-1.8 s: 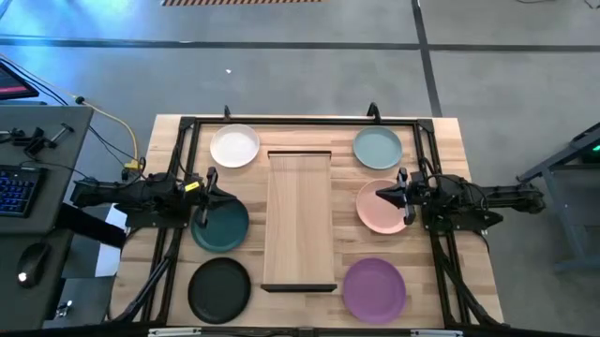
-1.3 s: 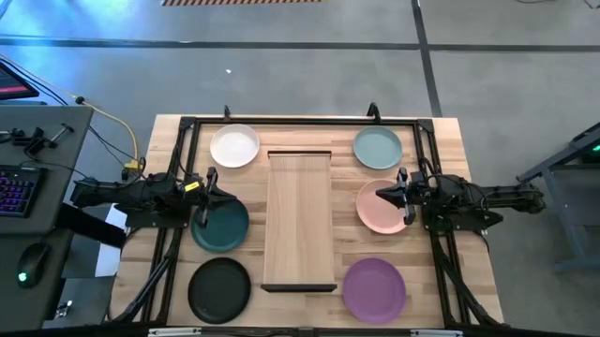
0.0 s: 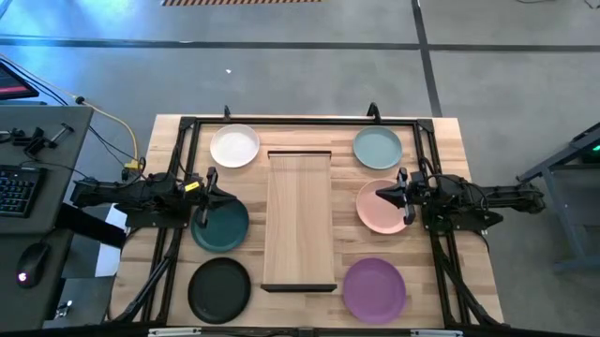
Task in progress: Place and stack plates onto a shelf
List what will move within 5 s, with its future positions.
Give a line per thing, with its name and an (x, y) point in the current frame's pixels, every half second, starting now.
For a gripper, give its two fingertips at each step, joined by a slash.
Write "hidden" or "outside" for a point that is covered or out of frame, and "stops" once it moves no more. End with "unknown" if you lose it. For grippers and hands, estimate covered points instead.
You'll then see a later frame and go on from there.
pink plate: (384, 206) (384, 206) (384, 206) (384, 206) (384, 206) (384, 206) (384, 206) (384, 208) (384, 211) (377, 210) (338, 199)
robot's right gripper: (376, 193)/(376, 193) (376, 193)/(376, 193) (403, 147)/(403, 147) (386, 149)/(386, 149) (388, 185)/(398, 181) (382, 184)/(393, 176) (384, 185)/(390, 179) (389, 185)/(390, 184) (403, 188)/(403, 188) (396, 185)/(396, 185) (328, 166)/(328, 166)

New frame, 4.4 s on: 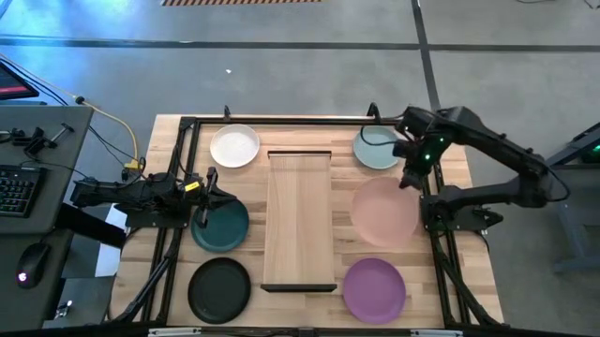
pink plate: (384, 213) (346, 201) (308, 190) (300, 186) stops
robot's left gripper: (237, 199)/(237, 199) (237, 199)/(237, 199) (237, 199)/(237, 199) (237, 199)/(237, 199) (237, 199)/(237, 199) (237, 199)/(237, 199) (234, 196)/(234, 196) (221, 173)/(220, 173) (222, 137)/(225, 141) (223, 144)/(233, 146) (223, 149)/(230, 156)
robot's right gripper: (400, 187)/(400, 187) (336, 164)/(336, 164) (319, 168)/(319, 168) (319, 163)/(319, 162) (318, 157)/(324, 150) (334, 189)/(337, 180) (338, 173)/(343, 164) (339, 171)/(344, 163) (350, 164)/(356, 156) stops

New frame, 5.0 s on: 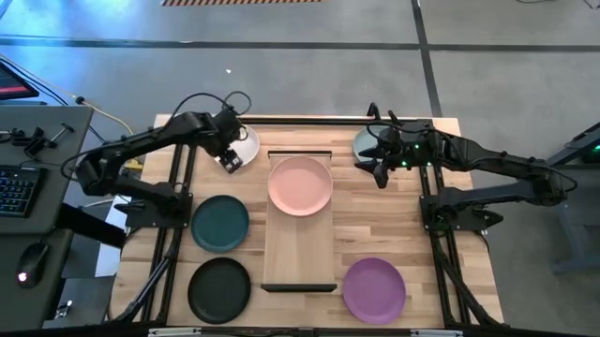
white plate: (234, 145) (234, 145) (235, 145) (236, 146) (241, 148) (247, 119) (265, 125) (286, 185) (287, 228) (291, 246) (295, 248)
robot's left gripper: (223, 149)/(230, 156) (207, 161)/(218, 161) (212, 160)/(222, 157) (215, 162)/(221, 159) (218, 161)/(219, 161) (216, 117)/(216, 117) (244, 117)/(244, 117) (265, 168)/(265, 168) (267, 210)/(267, 210) (272, 224)/(272, 224) (275, 218)/(276, 219)
robot's right gripper: (355, 164)/(359, 155) (355, 160)/(359, 152) (355, 159)/(360, 151) (355, 159)/(360, 151) (355, 159)/(360, 151) (355, 160)/(360, 152) (355, 160)/(360, 152) (351, 153)/(356, 146) (350, 162)/(353, 156) (350, 173)/(352, 165) (350, 175)/(352, 167)

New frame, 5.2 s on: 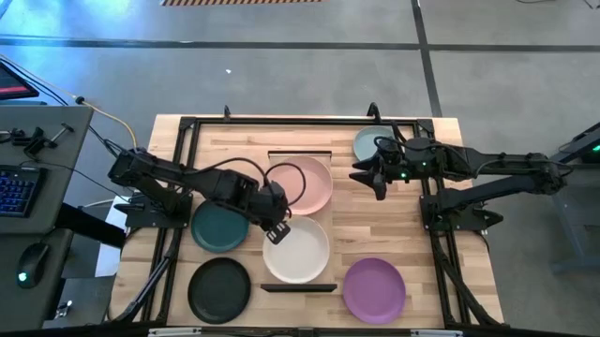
light blue plate: (377, 147) (377, 147) (377, 147) (377, 147) (377, 147) (377, 147) (377, 147) (377, 133) (378, 118) (369, 115) (325, 155)
robot's left gripper: (275, 220)/(277, 221) (269, 194)/(273, 198) (253, 169)/(259, 176) (252, 173)/(251, 179) (250, 171)/(250, 178) (250, 170)/(250, 176) (250, 170)/(250, 176) (250, 169)/(250, 175) (248, 163)/(248, 169) stops
robot's right gripper: (350, 175)/(352, 167) (352, 175)/(354, 166) (361, 164)/(367, 159) (349, 167)/(354, 160) (380, 151)/(390, 154) (396, 152)/(405, 157) (395, 155)/(399, 157) (396, 154)/(396, 154) (408, 135)/(408, 135) (402, 108)/(402, 108) (344, 148)/(344, 148)

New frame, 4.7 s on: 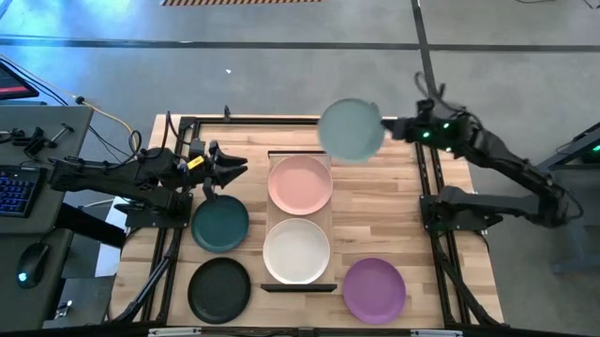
light blue plate: (351, 130) (308, 171) (302, 184) (304, 183) (301, 186) stops
robot's left gripper: (248, 161)/(247, 167) (246, 157)/(246, 163) (246, 157)/(246, 163) (246, 157)/(246, 163) (246, 157)/(246, 163) (245, 157)/(245, 163) (244, 159)/(244, 166) (213, 163)/(218, 167) (212, 189)/(216, 193) (221, 194)/(223, 199) (222, 196)/(224, 200)
robot's right gripper: (380, 123)/(380, 123) (335, 156)/(335, 156) (329, 164)/(329, 164) (329, 165)/(329, 165) (324, 168)/(327, 168) (335, 157)/(339, 152) (337, 168)/(340, 157) (343, 160)/(348, 148) stops

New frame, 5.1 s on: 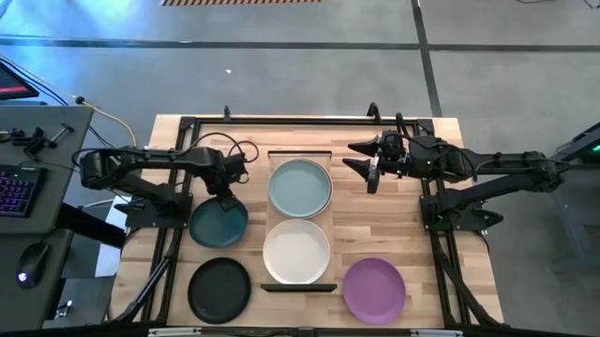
dark teal plate: (218, 221) (217, 223) (219, 221) (220, 220) (220, 219) (220, 219) (220, 219) (222, 209) (227, 185) (241, 139) (280, 222)
robot's left gripper: (222, 196)/(225, 200) (227, 191)/(229, 195) (225, 195)/(227, 199) (228, 192)/(230, 196) (233, 188)/(233, 193) (232, 191)/(232, 196) (234, 192)/(234, 196) (232, 195)/(232, 195) (223, 164)/(223, 164) (219, 118)/(219, 118) (264, 189)/(264, 189)
robot's right gripper: (343, 159)/(348, 147) (344, 157)/(349, 145) (344, 156)/(349, 144) (344, 157)/(349, 145) (344, 157)/(349, 145) (344, 157)/(349, 146) (344, 157)/(349, 146) (344, 157)/(349, 146) (344, 159)/(349, 147) (344, 161)/(349, 149) (361, 163)/(366, 151)

